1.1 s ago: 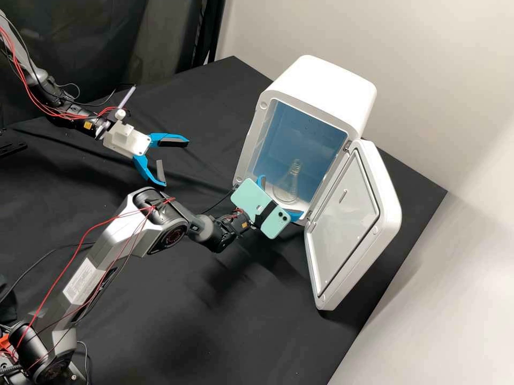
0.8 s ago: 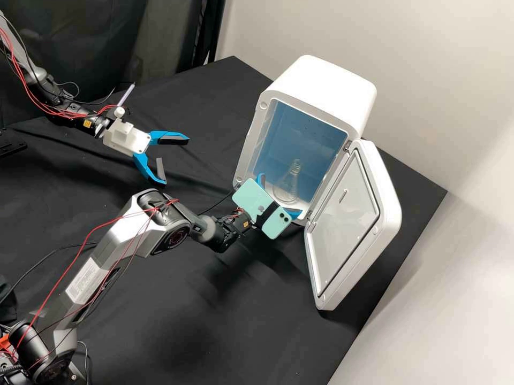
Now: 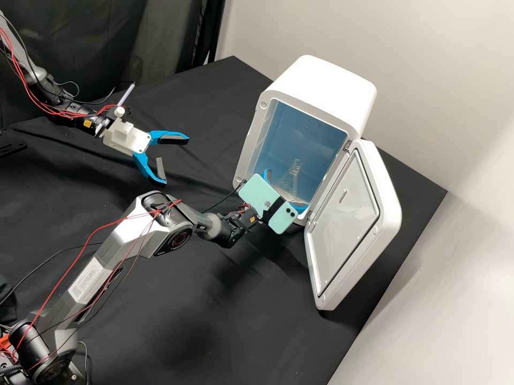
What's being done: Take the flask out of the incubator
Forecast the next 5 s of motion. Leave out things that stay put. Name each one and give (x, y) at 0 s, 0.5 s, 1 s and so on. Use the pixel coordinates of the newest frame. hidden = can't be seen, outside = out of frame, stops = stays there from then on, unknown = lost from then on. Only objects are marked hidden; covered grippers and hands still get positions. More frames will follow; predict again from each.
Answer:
robot's right gripper: (285, 193) (280, 188) (281, 180) (285, 183) (289, 185) stops

